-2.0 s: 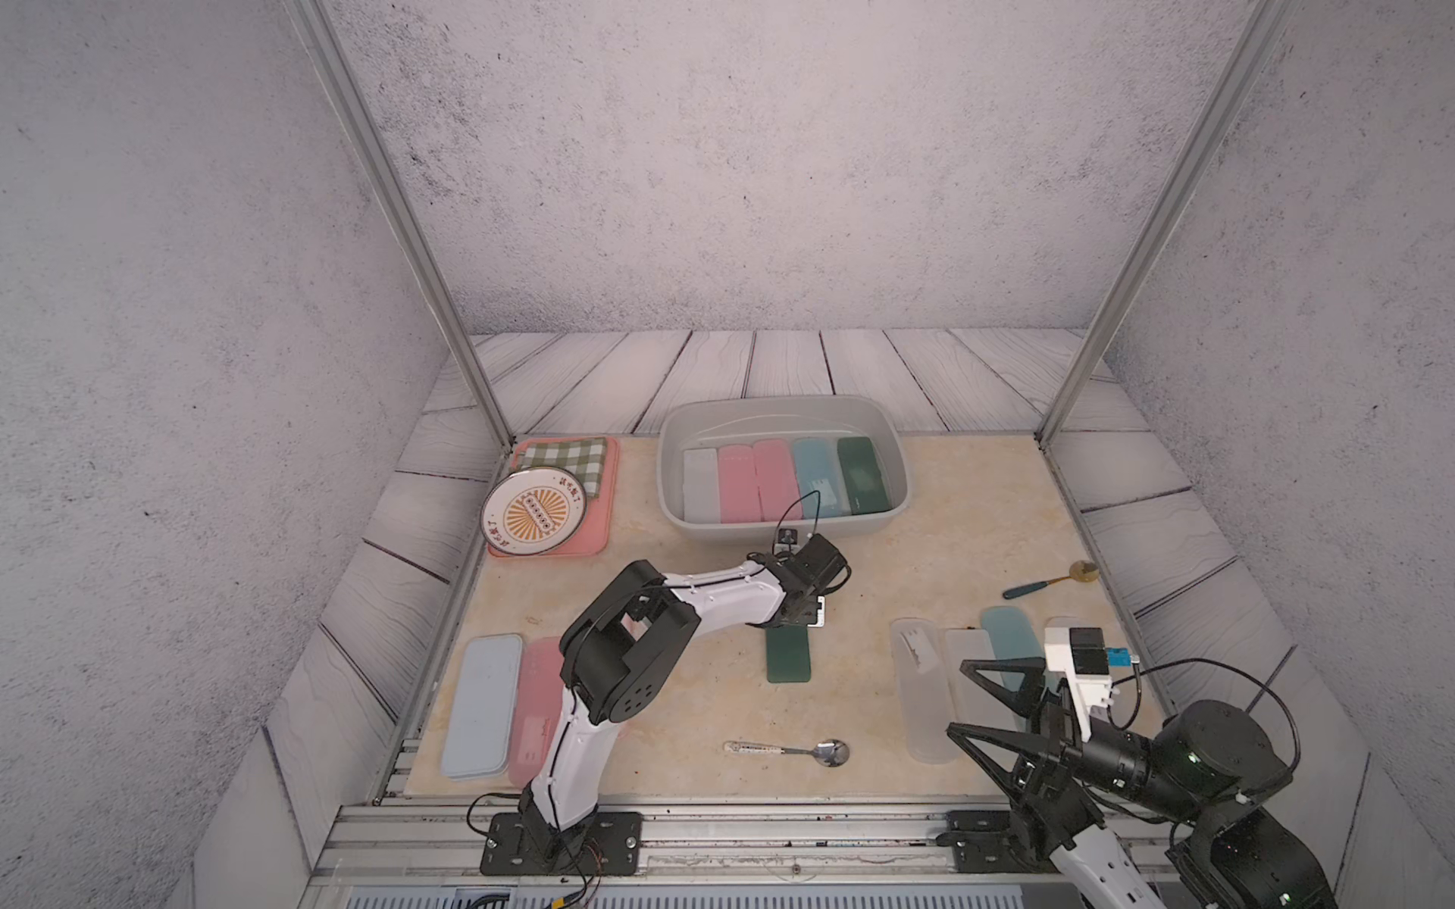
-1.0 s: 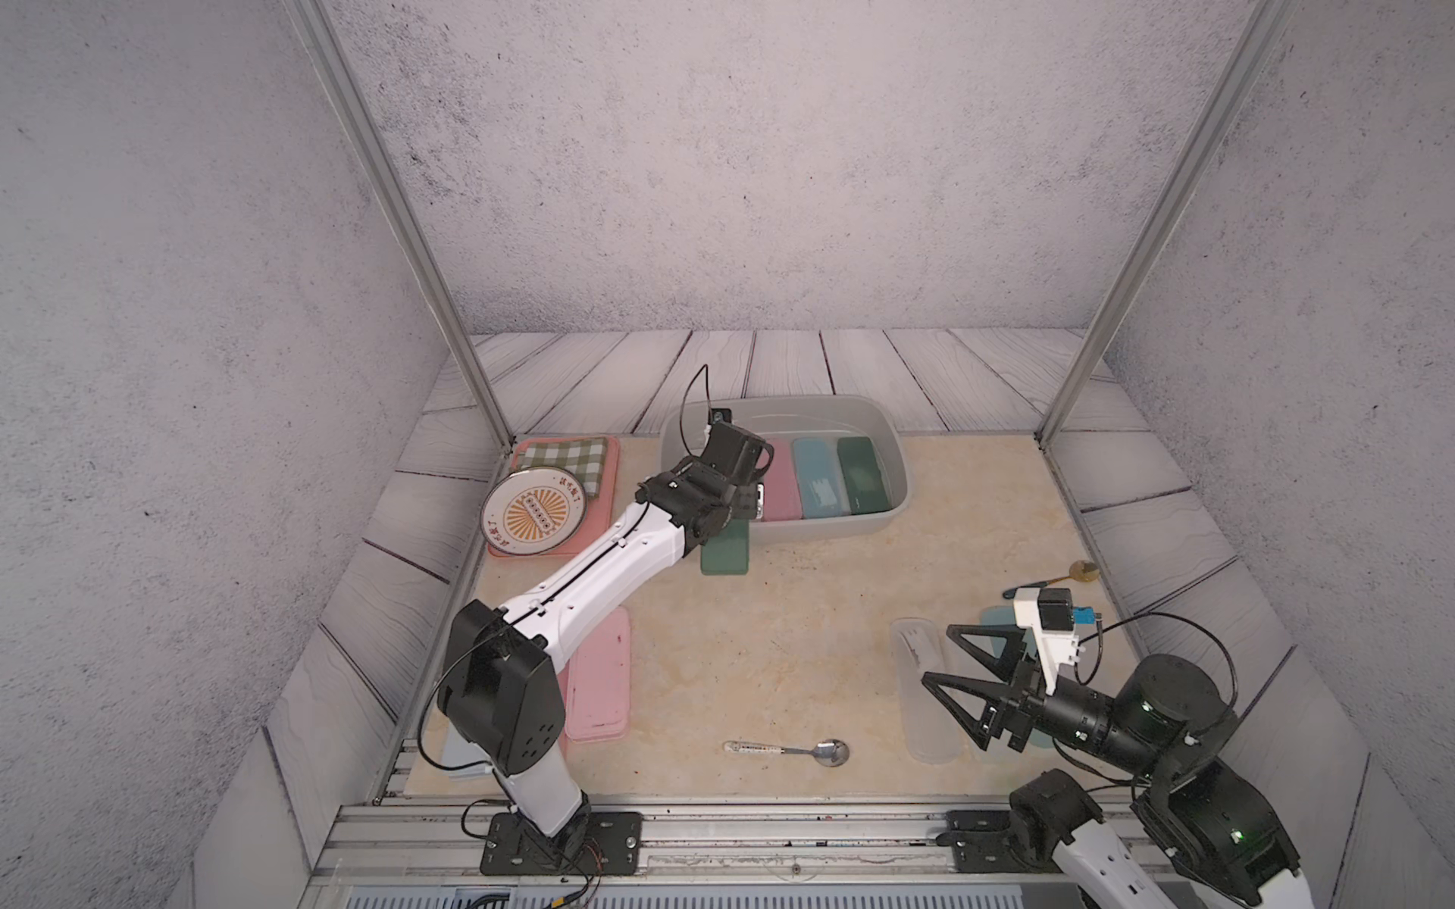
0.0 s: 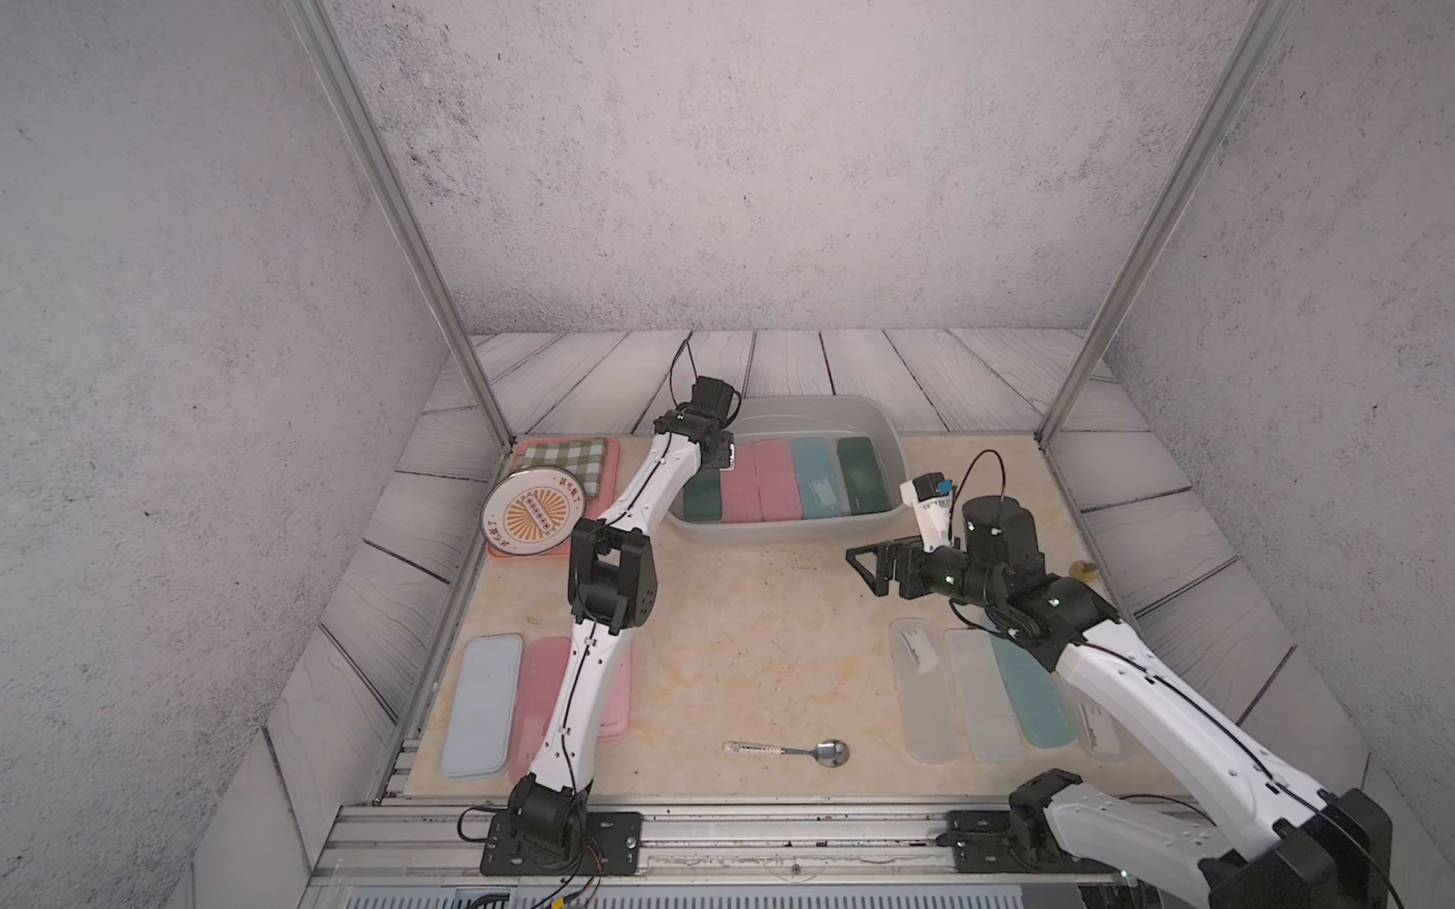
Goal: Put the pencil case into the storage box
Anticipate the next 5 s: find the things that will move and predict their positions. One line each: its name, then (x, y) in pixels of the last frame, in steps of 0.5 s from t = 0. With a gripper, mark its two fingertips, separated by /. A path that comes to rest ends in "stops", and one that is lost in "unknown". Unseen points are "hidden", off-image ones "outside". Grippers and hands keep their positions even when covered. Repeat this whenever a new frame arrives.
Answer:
dark green pencil case: (702, 484) (702, 484) (702, 484) (702, 484) (702, 484) (702, 484) (702, 484) (699, 500) (690, 540) (681, 577) (680, 584)
grey storage box: (782, 468) (782, 468) (782, 468) (782, 468) (782, 468) (782, 468) (782, 468) (778, 482) (776, 522) (773, 557) (773, 564)
robot's left gripper: (683, 454)/(719, 454) (683, 465)/(722, 466) (674, 445)/(715, 445) (623, 440)/(645, 434) (647, 464)/(662, 458) (651, 460)/(664, 456) (656, 471)/(671, 465) (660, 483)/(665, 482) (652, 525)/(657, 523) (641, 561)/(646, 559) (597, 561)/(652, 558)
robot's right gripper: (849, 554)/(894, 545) (856, 542)/(906, 542) (890, 516)/(939, 527) (894, 452)/(922, 459) (887, 474)/(909, 478) (893, 478)/(904, 479) (896, 480)/(904, 481) (896, 496)/(902, 497) (901, 549)/(906, 550) (904, 588)/(910, 589) (895, 580)/(923, 583)

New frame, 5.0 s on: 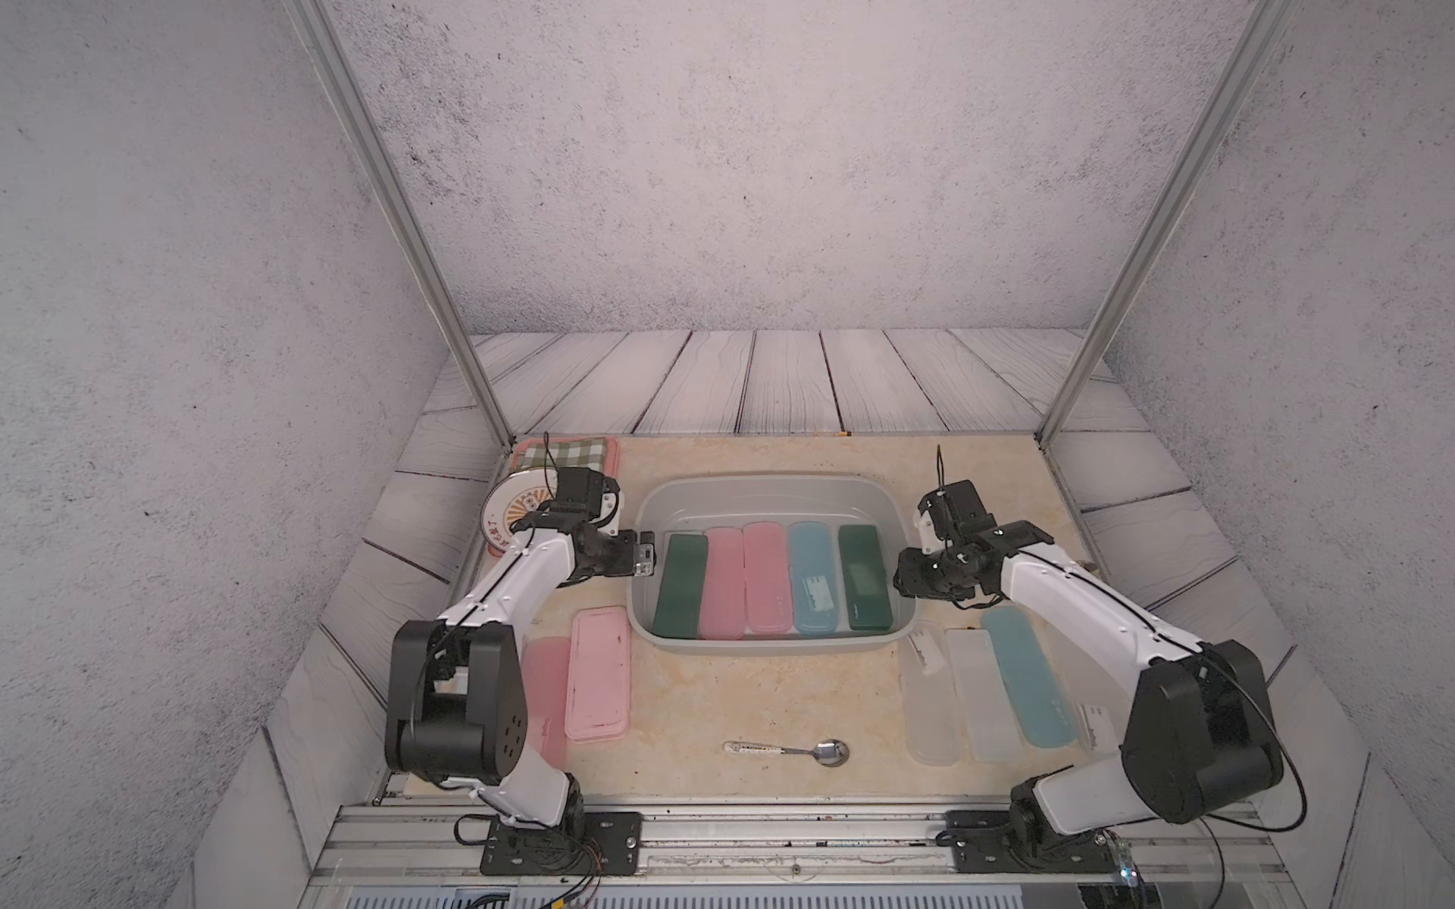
clear rounded pencil case: (925, 689) (925, 689) (925, 689) (923, 689) (919, 687) (970, 671) (907, 591) (782, 549) (733, 558) (723, 568) (721, 570)
robot's left gripper: (600, 563)/(654, 559) (565, 553)/(626, 559) (580, 571)/(637, 583) (582, 574)/(639, 586) (583, 576)/(640, 587) (584, 579)/(640, 590) (578, 580)/(636, 590) (576, 571)/(631, 575) (575, 574)/(630, 584) stops
robot's right gripper: (895, 583)/(922, 586) (934, 598)/(978, 609) (917, 707)/(981, 725) (901, 723)/(960, 737) (893, 709)/(941, 719) (930, 698)/(981, 716) (919, 609)/(971, 622) (738, 568)/(781, 569) (706, 586)/(747, 586) (698, 585)/(741, 584) (697, 579)/(748, 576)

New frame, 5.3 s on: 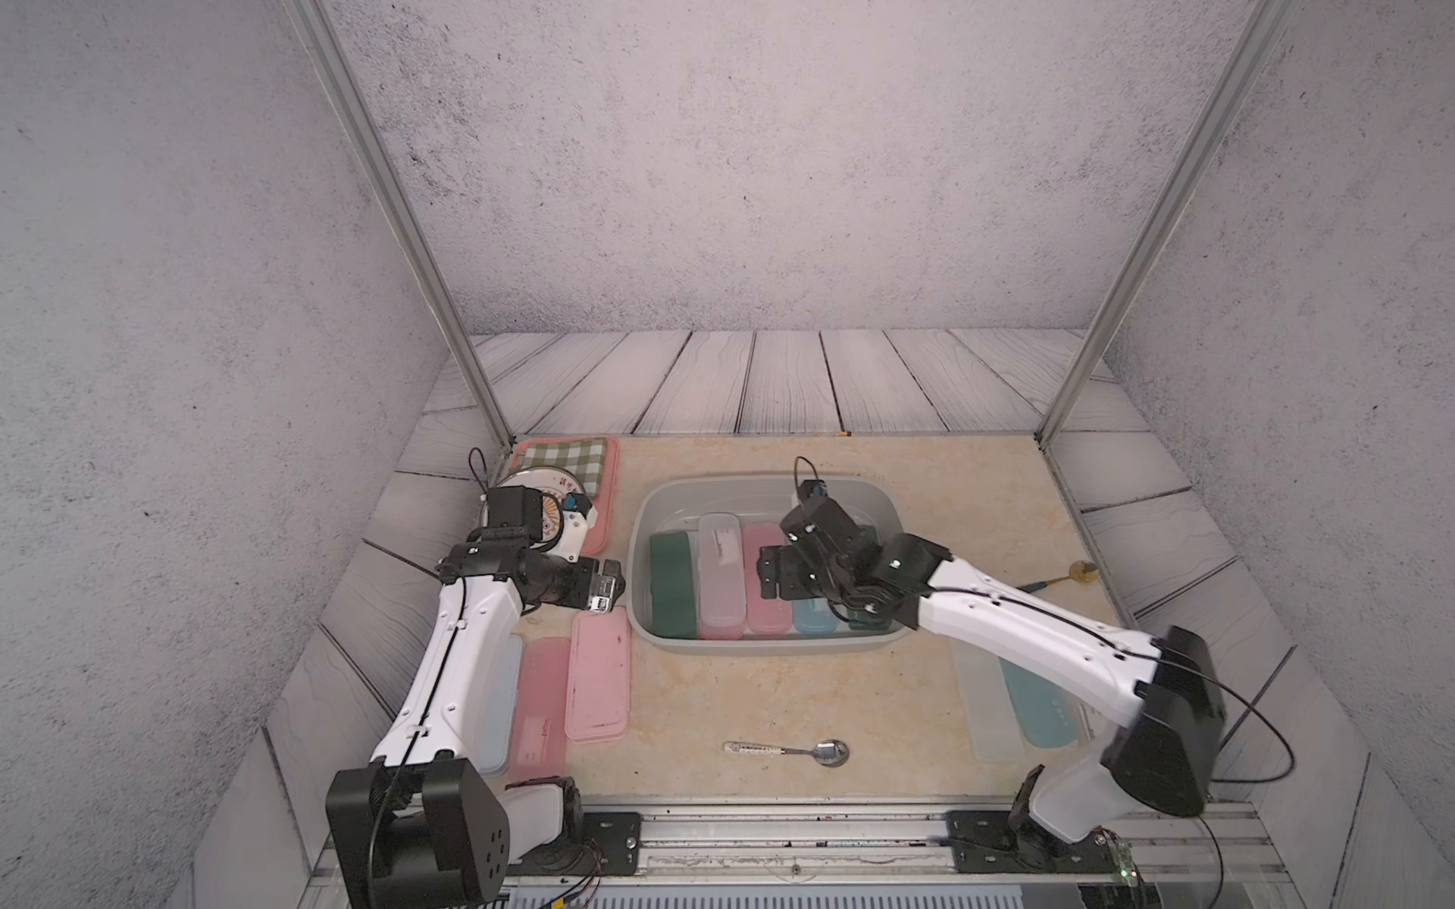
frosted rectangular pencil case: (984, 693) (984, 693) (984, 693) (976, 691) (967, 689) (966, 688) (969, 659) (964, 587) (863, 577) (779, 569) (771, 572)
robot's right gripper: (761, 566)/(817, 563) (994, 627)/(1049, 675) (974, 674)/(1022, 726) (944, 668)/(985, 720) (922, 690)/(978, 724) (931, 696)/(979, 719) (945, 687)/(988, 712) (913, 581)/(957, 599) (769, 572)/(809, 574) (755, 586)/(794, 586) (747, 588)/(793, 586)

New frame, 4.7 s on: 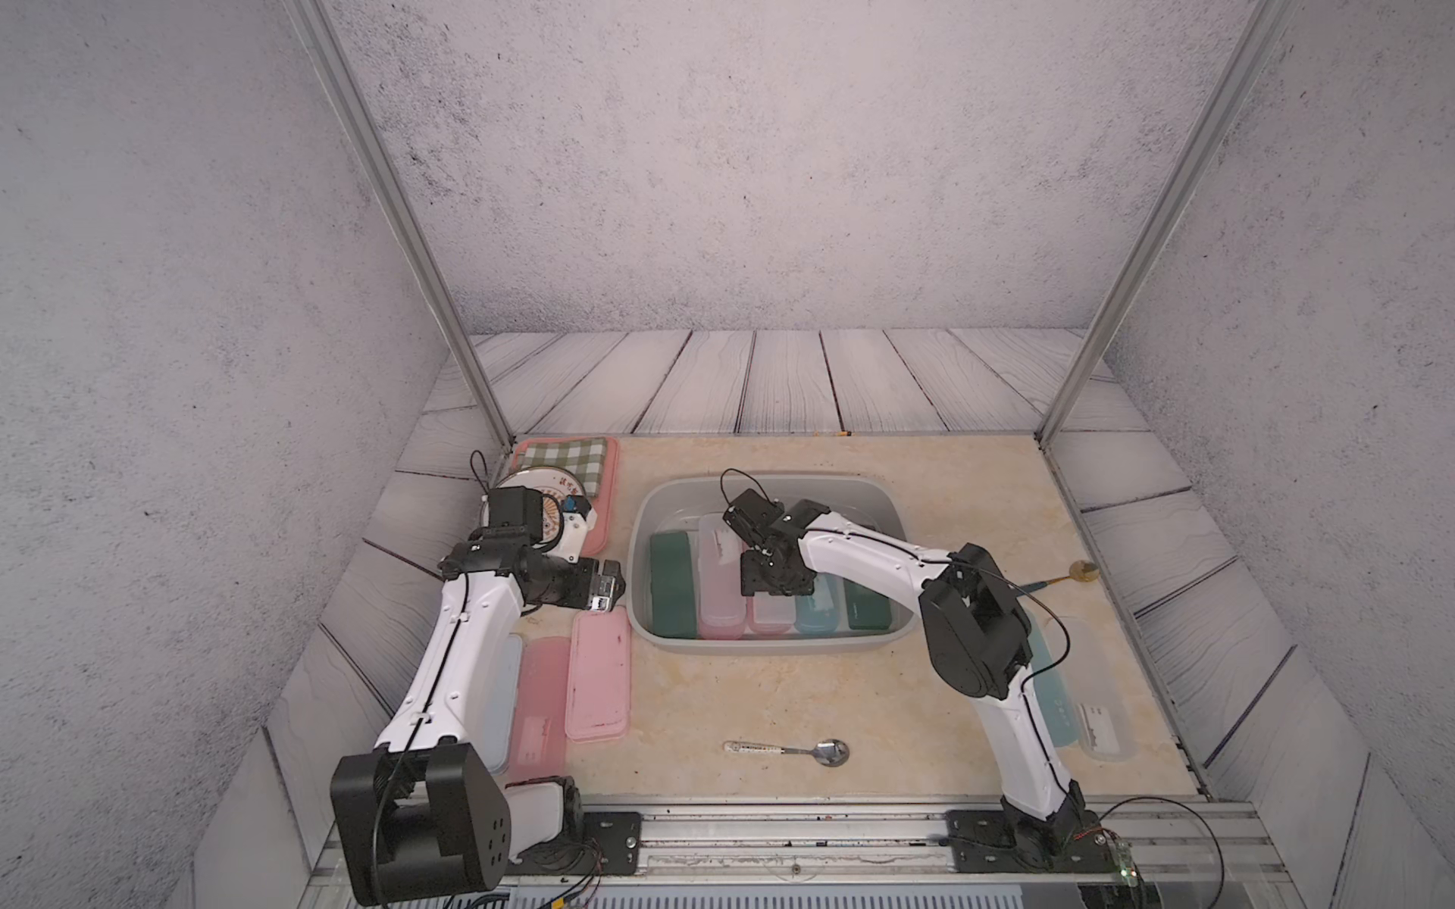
clear labelled pencil case: (1089, 686) (1089, 686) (1089, 686) (1089, 686) (1089, 686) (1089, 686) (1084, 686) (1053, 681) (1040, 674) (1054, 689) (1061, 691)
teal rounded pencil case: (1032, 675) (1032, 675) (1032, 675) (1032, 675) (1032, 675) (1032, 675) (1029, 675) (995, 673) (972, 665) stops
robot's right gripper: (752, 586)/(790, 586) (744, 587)/(792, 584) (773, 575)/(824, 570) (1009, 607)/(1058, 654) (1078, 658)/(1116, 720) (1126, 688)/(1150, 755) (1106, 656)/(1128, 719) (1039, 656)/(1070, 716) (1011, 657)/(1054, 710) (1014, 685)/(1059, 734) (1019, 692)/(1057, 735)

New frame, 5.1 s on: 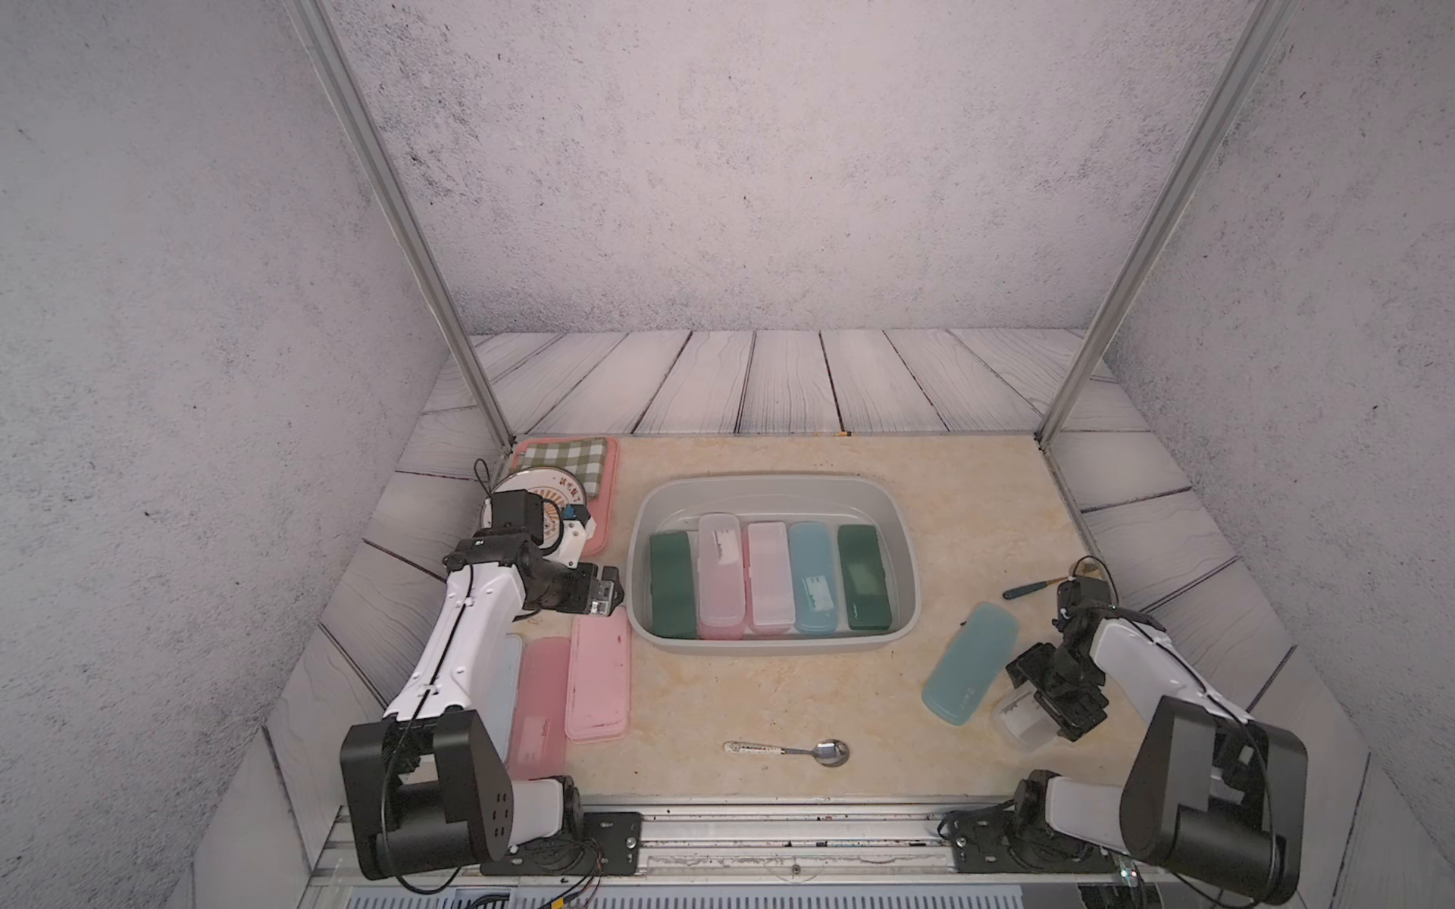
clear labelled pencil case: (1062, 691) (984, 631) (868, 565) (816, 560) stops
teal rounded pencil case: (968, 664) (968, 664) (968, 664) (968, 664) (968, 664) (968, 664) (968, 664) (968, 664) (968, 664) (971, 664) (958, 575)
robot's left gripper: (567, 593)/(620, 597) (596, 581)/(641, 591) (607, 586)/(652, 615) (618, 597)/(664, 634) (609, 599)/(658, 636) stops
robot's right gripper: (1021, 690)/(1060, 733) (988, 605)/(1034, 638) (813, 561)/(860, 562) (790, 578)/(833, 575) (794, 570)/(837, 570) (786, 572)/(836, 572) (902, 557)/(952, 576) (945, 643)/(1001, 675) (938, 669)/(992, 701) (937, 672)/(982, 699) (949, 599)/(994, 625)

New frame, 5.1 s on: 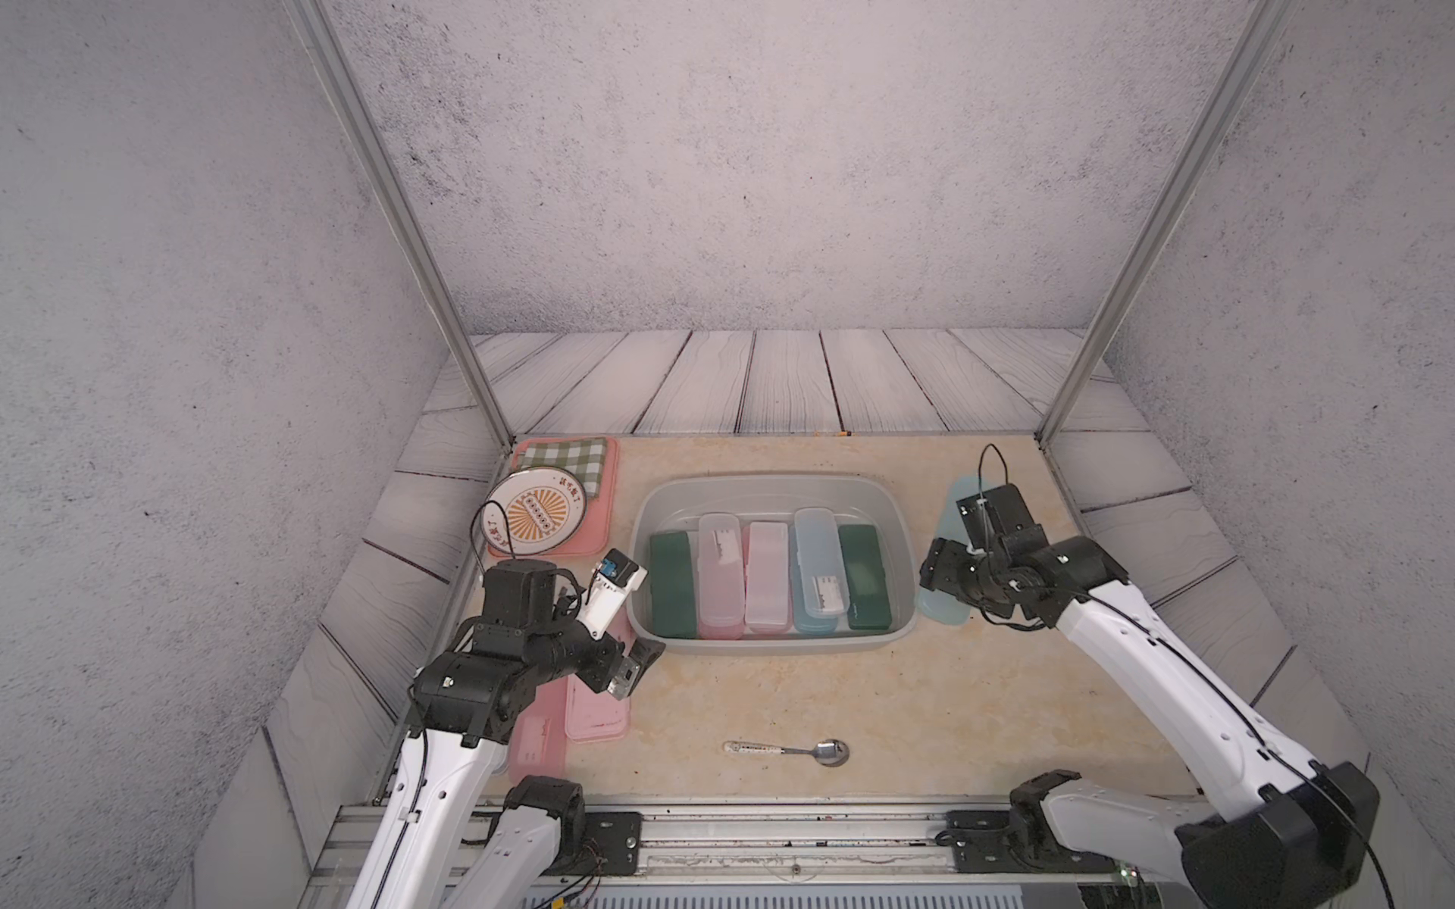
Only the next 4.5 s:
teal rounded pencil case: (955, 550) (864, 543) (864, 547) stops
robot's left gripper: (613, 607)/(662, 647) (613, 607)/(662, 646) (612, 607)/(662, 646) (610, 606)/(660, 645) (603, 603)/(655, 639) (530, 595)/(593, 616) (474, 653)/(535, 649) (487, 655)/(543, 649) (527, 637)/(559, 619) (556, 638)/(580, 622)
robot's right gripper: (924, 570)/(972, 589) (843, 563)/(888, 562) (846, 568)/(889, 563) (847, 573)/(895, 566) (826, 551)/(873, 552) (831, 603)/(866, 572) (842, 585)/(880, 560) (719, 672)/(761, 650) (628, 704)/(670, 708) (629, 697)/(665, 703)

